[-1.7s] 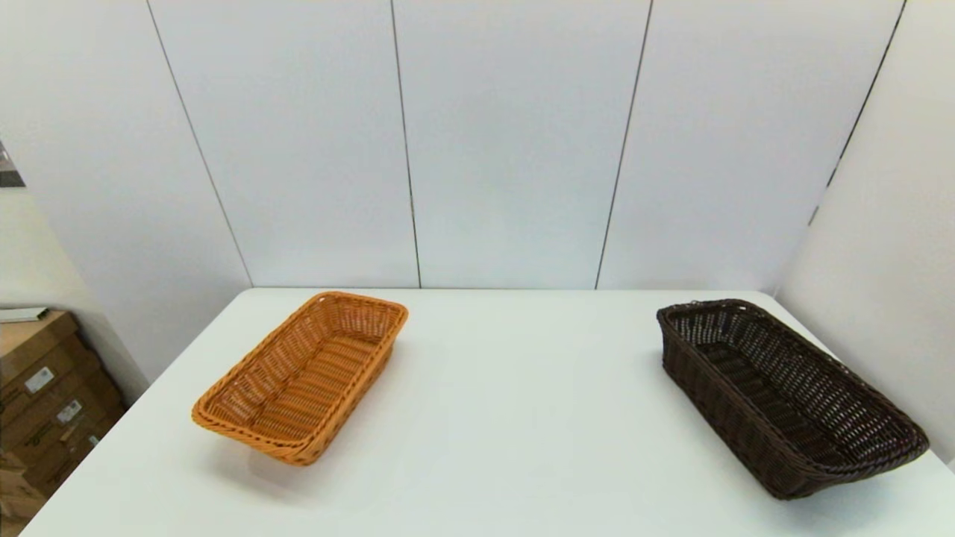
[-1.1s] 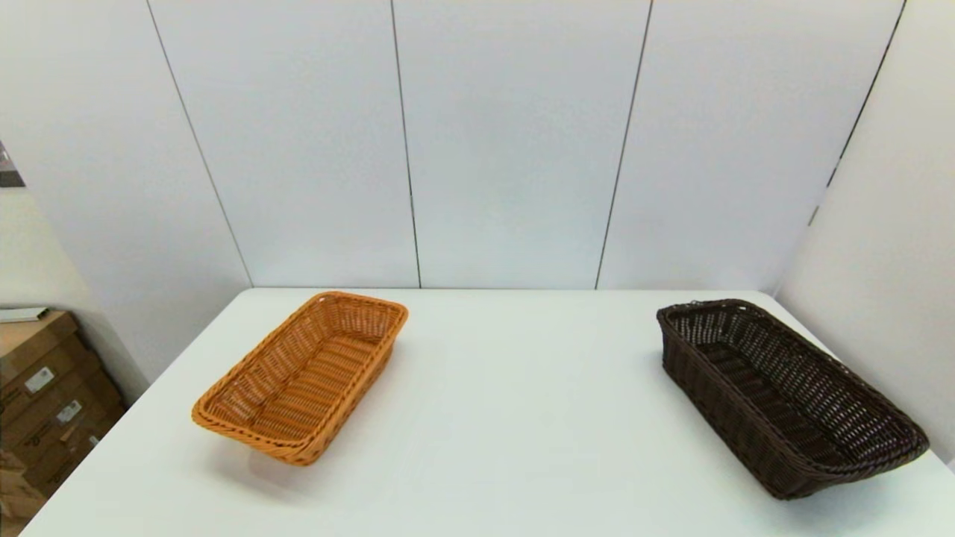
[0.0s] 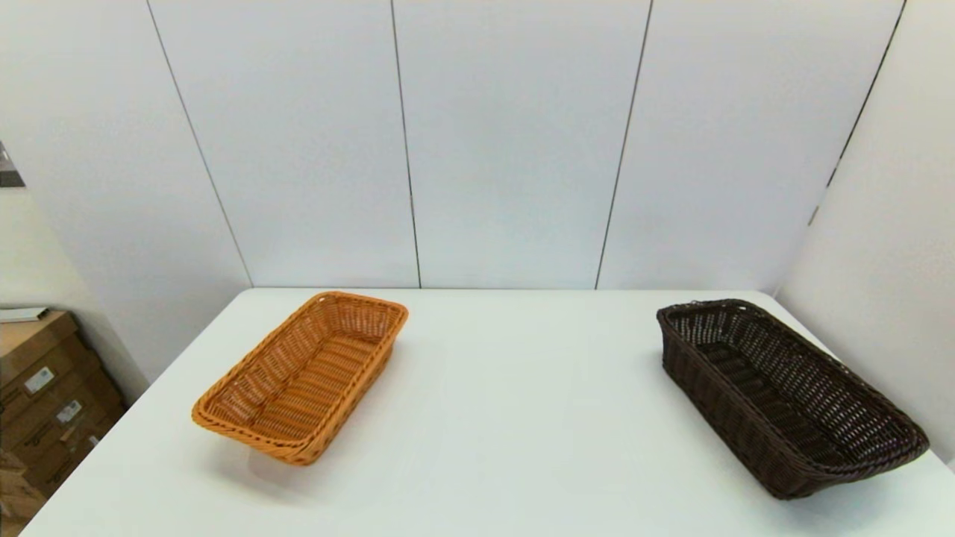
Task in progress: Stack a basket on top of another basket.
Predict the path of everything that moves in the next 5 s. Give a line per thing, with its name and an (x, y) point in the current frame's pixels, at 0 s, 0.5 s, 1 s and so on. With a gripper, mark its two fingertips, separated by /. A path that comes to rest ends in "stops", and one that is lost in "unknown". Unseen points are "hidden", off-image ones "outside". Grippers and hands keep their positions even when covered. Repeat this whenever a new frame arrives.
left gripper: outside outside (142, 427)/(67, 536) (199, 423)/(118, 516) (277, 418)/(191, 489) (290, 416)/(213, 484) (284, 421)/(211, 488) (278, 428)/(208, 495) (277, 436)/(209, 502) (270, 442)/(221, 493) (264, 449)/(228, 485)

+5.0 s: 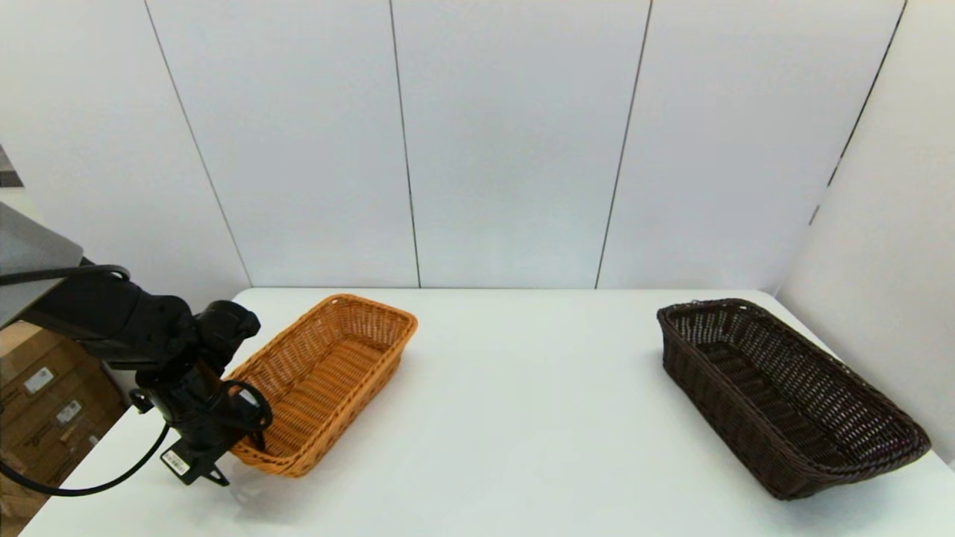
orange wicker basket: (309, 385) (324, 407) (331, 415) (352, 421) (378, 429) (417, 414) (458, 395) (493, 384) (500, 398) (506, 405) (509, 404)
left gripper: (264, 449)/(228, 485) (259, 439)/(242, 451) (257, 428)/(243, 437) (273, 423)/(260, 433) (295, 421)/(282, 433) (335, 406)/(322, 417) (378, 389)/(365, 398) (414, 379)/(402, 387) (423, 393)/(412, 400) (429, 398)/(418, 405) (432, 397)/(421, 405)

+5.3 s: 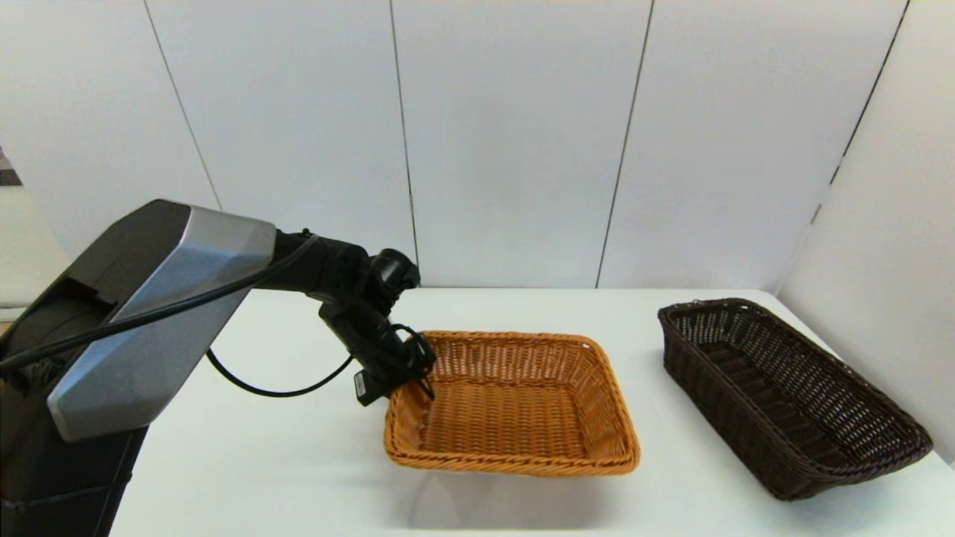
left gripper: (434, 398)/(424, 406) (434, 398)/(424, 406) (434, 398)/(424, 406) (437, 399)/(420, 408) (440, 387)/(401, 409) (410, 357)/(348, 395) (322, 313)/(231, 373) outside outside outside outside

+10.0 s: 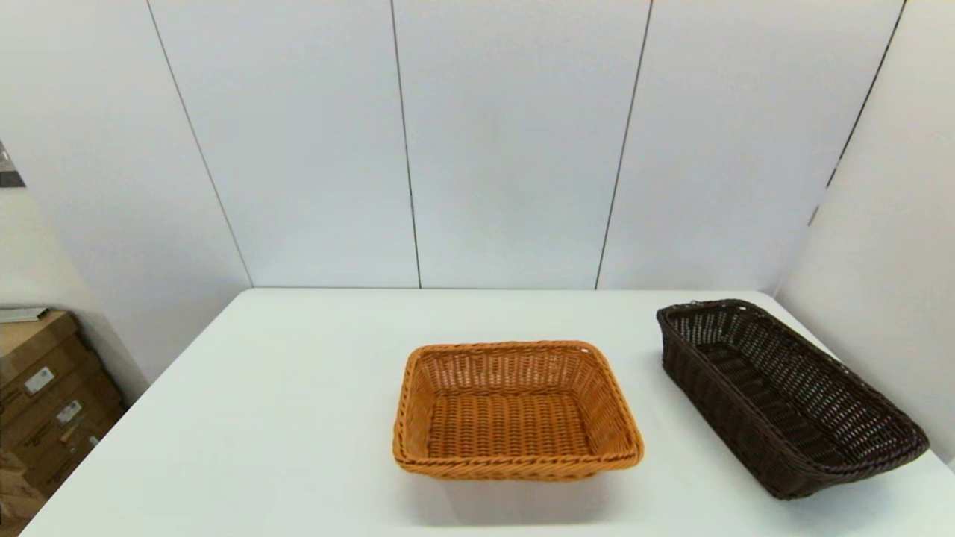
dark brown wicker basket: (783, 397) (783, 397) (783, 397) (783, 397) (783, 397) (783, 397) (783, 397) (770, 391) (772, 386) (776, 328) (774, 234)
right gripper: outside (857, 351)/(953, 447) (832, 344)/(923, 415) (825, 376)/(921, 450) (809, 415)/(907, 486) (789, 433)/(880, 505) (785, 445)/(870, 518) (807, 455)/(845, 497) (833, 445)/(849, 469) (855, 387)/(868, 409) (876, 304)/(888, 328)

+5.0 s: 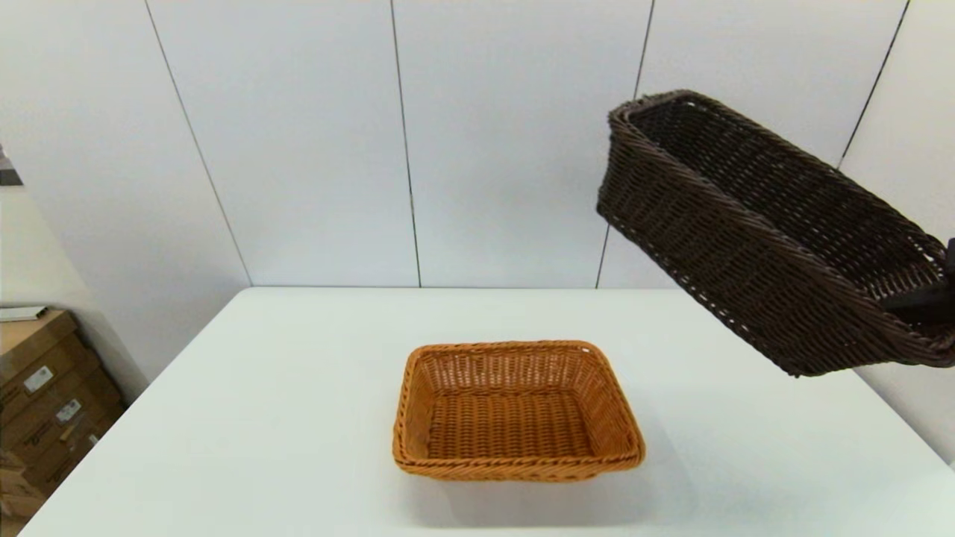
dark brown wicker basket: (774, 234) (682, 270) (590, 306) (521, 335) (504, 352) (500, 361) (505, 365) (511, 370) (514, 374) (513, 379) (513, 383)
right gripper: (876, 304)/(888, 328) (780, 317)/(790, 337) (683, 329)/(692, 345) (609, 342)/(616, 355) (585, 355)/(592, 367) (580, 362)/(587, 374) (585, 365)/(592, 377) (589, 368)/(597, 380) (590, 371)/(598, 383) (587, 374)/(601, 389) (585, 374)/(607, 395)

